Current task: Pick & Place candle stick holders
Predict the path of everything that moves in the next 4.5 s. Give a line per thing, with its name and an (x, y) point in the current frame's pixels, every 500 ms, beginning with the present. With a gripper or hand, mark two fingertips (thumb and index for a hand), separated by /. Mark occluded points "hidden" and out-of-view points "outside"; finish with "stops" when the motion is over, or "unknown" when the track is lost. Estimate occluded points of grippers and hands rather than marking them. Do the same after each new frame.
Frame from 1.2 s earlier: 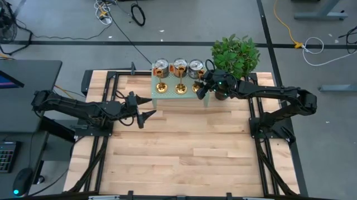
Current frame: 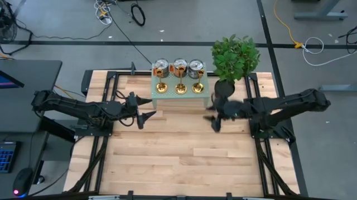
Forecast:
human hand: outside outside outside outside outside outside (1, 198)/(11, 187) (5, 185)/(17, 171) (3, 184)/(15, 171) (5, 185)/(19, 172)
robot's left gripper: (153, 101)/(157, 111) (151, 103)/(154, 114) (144, 103)/(148, 113) (143, 107)/(145, 118) (143, 117)/(142, 129) stops
robot's right gripper: (203, 116)/(206, 108) (205, 129)/(208, 121) (213, 116)/(216, 108) (222, 117)/(224, 109) (223, 119)/(224, 113) (223, 122)/(223, 116) stops

